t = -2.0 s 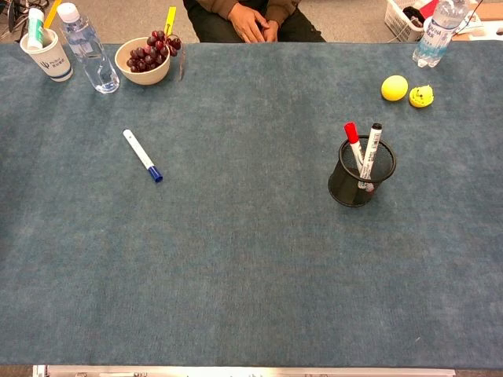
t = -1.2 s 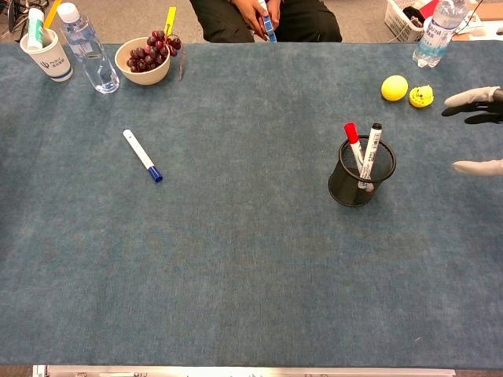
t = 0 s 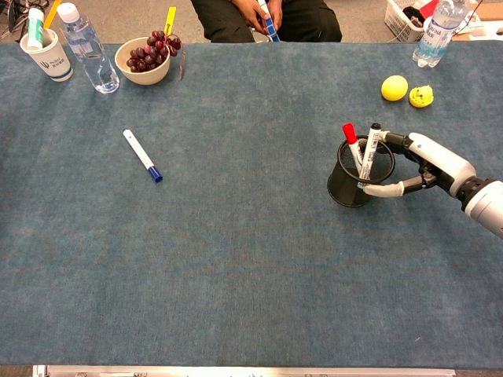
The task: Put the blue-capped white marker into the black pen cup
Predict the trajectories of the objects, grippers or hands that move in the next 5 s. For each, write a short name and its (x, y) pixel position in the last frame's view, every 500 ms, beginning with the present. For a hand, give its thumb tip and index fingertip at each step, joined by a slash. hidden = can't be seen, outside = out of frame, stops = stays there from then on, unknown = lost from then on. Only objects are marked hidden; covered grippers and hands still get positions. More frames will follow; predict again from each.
black mesh pen cup: (359, 171) (358, 171) (350, 165) (362, 138) (414, 92) (426, 91) (435, 88) (441, 89) (444, 90) (448, 90) (437, 94)
red-capped white marker: (358, 157) (357, 157) (348, 152) (359, 123) (413, 70) (426, 67) (435, 64) (441, 66) (444, 68) (448, 67) (436, 72)
black-tipped white marker: (369, 157) (368, 157) (365, 150) (381, 121) (445, 68) (459, 66) (469, 64) (475, 66) (477, 68) (481, 69) (469, 73)
blue and white snake puzzle: (268, 20) (268, 20) (268, 20) (268, 21) (274, 31) (276, 22) (279, 12) (281, 12) (282, 17) (279, 11) (286, 1)
left robot hand: outside outside outside outside (46, 141)/(69, 104) (102, 158)/(124, 137) (134, 167)/(155, 153) (144, 172)/(162, 161) (144, 175)/(158, 166) (146, 176)/(156, 170) (151, 170)/(158, 163)
right robot hand: (364, 188)/(368, 137) (356, 190)/(351, 134) (346, 184)/(346, 130) (358, 159)/(360, 98) (411, 113)/(421, 42) (423, 111)/(434, 41) (431, 109)/(444, 39) (437, 109)/(450, 40) (440, 111)/(453, 42) (443, 110)/(457, 42) (433, 115)/(446, 46)
human hand on the left: (267, 16)/(265, 33) (267, 16)/(265, 33) (262, 21)/(264, 32) (266, 17)/(265, 32) (264, 16)/(262, 29) (262, 14)/(261, 25) (265, 10)/(262, 23) (266, 11)/(262, 25) (264, 14)/(261, 26) (263, 7)/(260, 21) (255, 2)/(252, 7)
human hand on the right: (275, 16)/(274, 30) (275, 16)/(274, 30) (274, 17)/(275, 31) (274, 17)/(274, 31) (272, 16)/(274, 27) (267, 11)/(274, 21) (273, 12)/(270, 21) (274, 15)/(270, 26) (273, 16)/(272, 27) (269, 11)/(269, 24) (265, 5)/(260, 13)

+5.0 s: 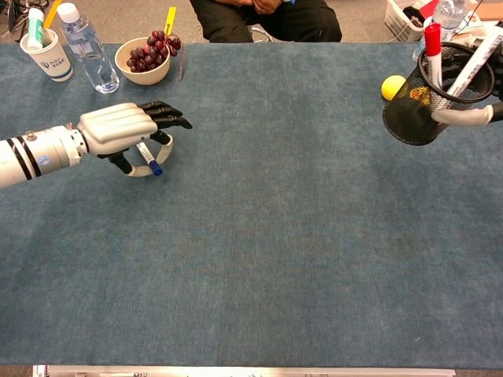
blue-capped white marker: (145, 152) (121, 121) (104, 87) (104, 74) (111, 65) (136, 69) (155, 74) (163, 83) (208, 123) (232, 146) (245, 157)
black mesh pen cup: (436, 94) (363, 115) (290, 132) (245, 138) (218, 136) (195, 133) (185, 133) (183, 133) (204, 138) (221, 149) (234, 159)
red-capped white marker: (435, 72) (358, 95) (281, 115) (233, 123) (207, 121) (184, 117) (175, 115) (173, 115) (194, 120) (212, 134) (225, 146)
black-tipped white marker: (468, 73) (386, 93) (307, 111) (258, 118) (231, 118) (208, 115) (199, 115) (196, 114) (216, 119) (232, 131) (243, 142)
blue and white snake puzzle: (287, 0) (272, 20) (274, 27) (277, 30) (265, 27) (260, 15) (260, 19) (261, 26) (271, 22) (286, 26) (291, 29)
left robot hand: (151, 170)/(158, 163) (128, 134)/(133, 120) (108, 93)/(108, 75) (106, 67)/(104, 47) (111, 52)/(109, 31) (135, 53)/(134, 34) (153, 56)/(153, 37) (157, 64)/(160, 44) (133, 69)/(148, 15) (125, 86)/(147, 20) (128, 104)/(153, 38)
right robot hand: (432, 115)/(445, 46) (361, 135)/(363, 68) (288, 152)/(284, 87) (241, 157)/(238, 96) (213, 154)/(213, 95) (187, 149)/(192, 93) (176, 148)/(184, 93) (174, 147)/(183, 93) (196, 153)/(202, 98) (215, 165)/(218, 111) (230, 177)/(227, 119)
human hand on the left: (255, 2)/(251, 6) (257, 4)/(254, 17) (264, 10)/(259, 24) (267, 16)/(262, 28) (266, 12)/(257, 23) (255, 6)/(250, 19) (264, 6)/(255, 16) (263, 6)/(259, 17) (265, 8)/(261, 18) (264, 12)/(262, 24) (262, 17)/(260, 28)
human hand on the right: (265, 5)/(259, 12) (265, 8)/(266, 20) (269, 12)/(274, 23) (275, 17)/(278, 27) (271, 14)/(275, 28) (265, 5)/(269, 20) (266, 4)/(270, 21) (267, 8)/(272, 22) (271, 6)/(275, 18) (269, 10)/(276, 21) (267, 16)/(275, 26)

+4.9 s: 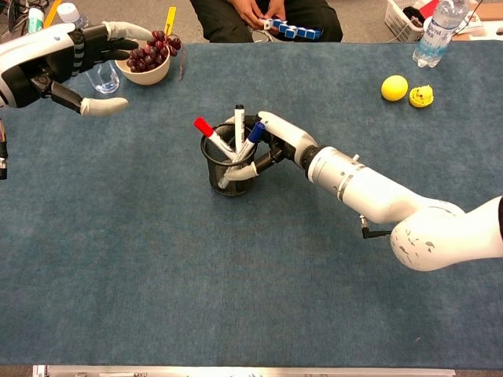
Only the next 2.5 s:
blue-capped white marker: (241, 156) (255, 157) stops
black mesh pen cup: (229, 159) (247, 160) stops
red-capped white marker: (221, 145) (238, 149) stops
black-tipped white marker: (240, 141) (254, 144) stops
blue and white snake puzzle: (292, 30) (290, 27) (287, 27) (284, 19) (255, 14) (229, 2)
left robot hand: (127, 103)/(152, 37) (130, 106)/(153, 40) (129, 108)/(152, 41) (88, 104)/(104, 38) (16, 100)/(19, 37) outside
right robot hand: (225, 175)/(226, 122) (243, 181)/(230, 112) (264, 181)/(246, 107) (337, 135)/(322, 67) (430, 105)/(411, 60) outside
human hand on the left: (263, 16)/(260, 27) (262, 18)/(260, 29) (263, 16)/(257, 29) (258, 17)/(254, 26) (237, 13)/(231, 20) (216, 41)/(204, 45)
human hand on the right: (266, 16)/(276, 24) (270, 17)/(274, 29) (268, 16)/(271, 32) (268, 16)/(263, 31) (249, 7)/(244, 23) (235, 3)/(229, 13)

